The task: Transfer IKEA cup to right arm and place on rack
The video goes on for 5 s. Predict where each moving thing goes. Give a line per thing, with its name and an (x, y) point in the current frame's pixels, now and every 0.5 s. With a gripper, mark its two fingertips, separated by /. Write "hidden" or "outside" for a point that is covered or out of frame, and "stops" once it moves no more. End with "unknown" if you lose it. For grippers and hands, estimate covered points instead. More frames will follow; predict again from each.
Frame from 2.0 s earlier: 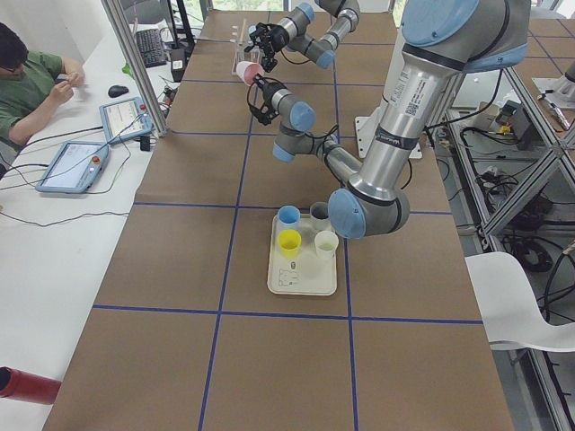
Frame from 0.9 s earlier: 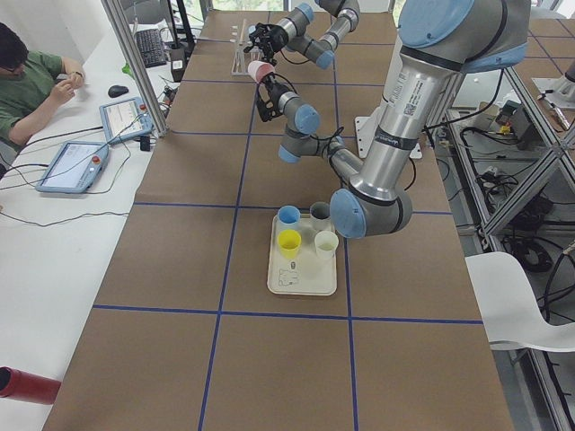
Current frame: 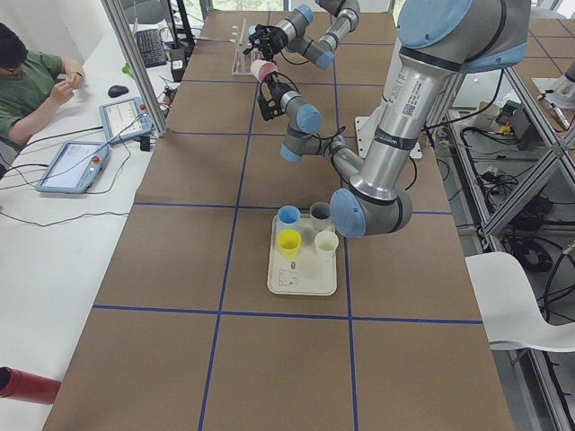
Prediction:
robot's left gripper: (266, 79)/(266, 79) (266, 79)/(266, 78) (266, 78)/(266, 78) (266, 77)/(266, 76) (266, 77)/(266, 77) (266, 74)/(266, 74) (266, 74)/(266, 74) (266, 75)/(266, 74) (266, 74)/(266, 74) (266, 77)/(265, 71) (269, 86)/(263, 66)

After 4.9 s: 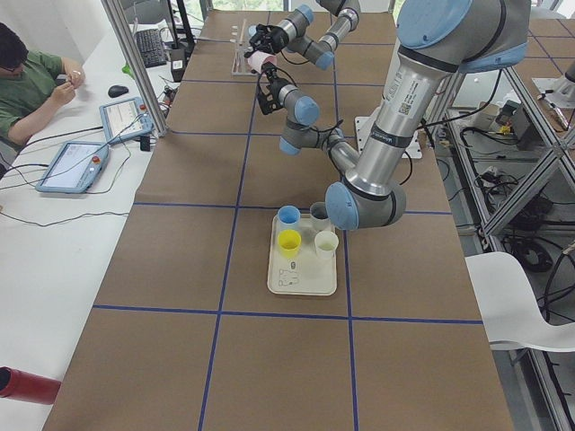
pink cup: (261, 62) (246, 56) (231, 50) (230, 41) (235, 32) (245, 23) (252, 19) (253, 24) (255, 30) stops
robot's left gripper: (268, 85)/(263, 67) (269, 90)/(263, 69) (266, 95)/(261, 74) (257, 114)/(255, 91) (250, 132)/(250, 108) (244, 157)/(245, 133) (244, 163)/(245, 139) stops
robot's right gripper: (246, 58)/(252, 71) (236, 50)/(242, 64) (217, 42)/(223, 54) (215, 35)/(220, 40) (222, 22)/(227, 21) (232, 14)/(237, 8) (240, 7)/(246, 1) (243, 14)/(249, 8) (244, 21)/(248, 15) stops

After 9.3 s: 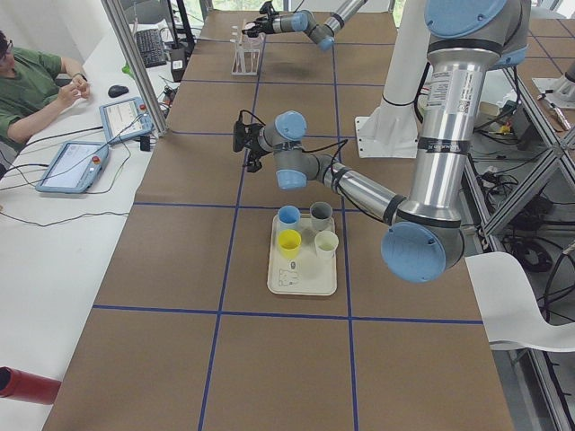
robot's left gripper: (245, 165)/(246, 141) (245, 163)/(246, 139) (245, 163)/(246, 139) (245, 164)/(246, 139) (245, 165)/(246, 140) (248, 175)/(249, 151) (256, 220)/(259, 194) (289, 257)/(288, 229) (329, 268)/(325, 240) (327, 262)/(322, 236) (327, 262)/(323, 237)
robot's right gripper: (243, 31)/(248, 25) (244, 31)/(249, 24) (244, 31)/(249, 24) (243, 30)/(251, 20) (242, 22)/(249, 14) (245, 9)/(251, 3) (249, 12)/(254, 11) (252, 16)/(258, 22) (256, 24)/(262, 31) (257, 28)/(263, 36) (257, 29)/(263, 37)

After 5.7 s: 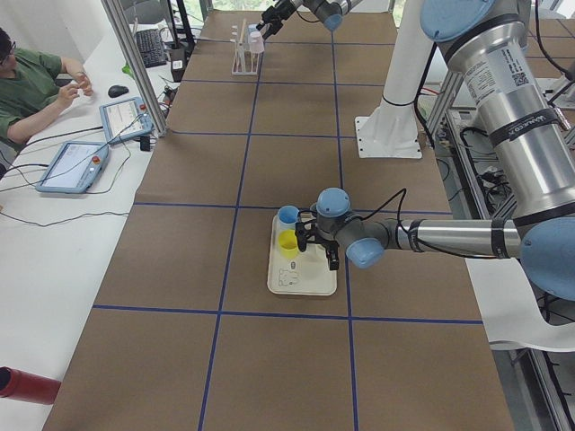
pale cream cup: (326, 244) (326, 244) (326, 244) (326, 245) (307, 221) (275, 178) (255, 142) (246, 113) (242, 97) (239, 84) (241, 75)
robot's left gripper: (331, 266)/(327, 242) (332, 263)/(330, 245) (328, 254)/(328, 253) (326, 253)/(326, 252) (318, 234)/(318, 233) (285, 187)/(285, 186) (257, 143)/(257, 142) (245, 125)/(244, 124) (233, 108)/(232, 107) (236, 94)/(235, 93) (254, 80)/(253, 79)
robot's right gripper: (257, 30)/(263, 38) (258, 30)/(263, 38) (257, 30)/(263, 38) (258, 32)/(264, 40) (260, 35)/(266, 43) (261, 37)/(267, 45) (261, 40)/(267, 50) (260, 49)/(267, 63) (256, 61)/(266, 77) (255, 51)/(265, 71) (253, 48)/(263, 70)

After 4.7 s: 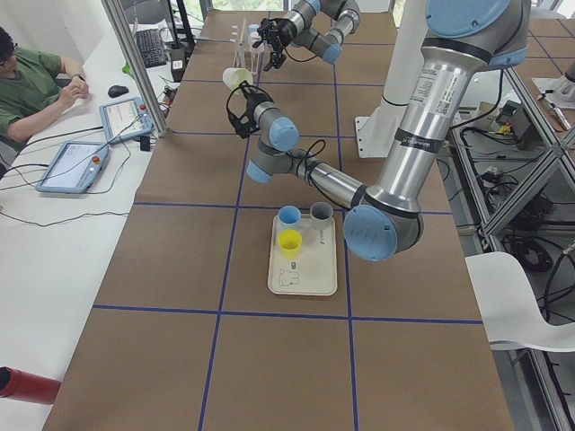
pale cream cup: (237, 78) (245, 73) (253, 68) (259, 65) (262, 64) (262, 64) (263, 64) (263, 64) (263, 62) (260, 60) (255, 58)
robot's left gripper: (243, 88)/(243, 88) (259, 75)/(258, 74) (260, 74)/(260, 74) (265, 73)/(265, 72) (267, 71)/(266, 70) (267, 71)/(266, 70) (268, 71)/(268, 70) (269, 71)/(269, 70) (269, 70)/(268, 69) (273, 81)/(266, 67) (276, 86)/(266, 68)
robot's right gripper: (255, 48)/(264, 69) (252, 50)/(262, 71) (252, 49)/(260, 70) (252, 47)/(259, 68) (251, 49)/(259, 71) (251, 50)/(259, 71) (251, 50)/(259, 71) (250, 51)/(258, 71) (250, 55)/(256, 71) (250, 53)/(255, 69) (247, 51)/(252, 67)

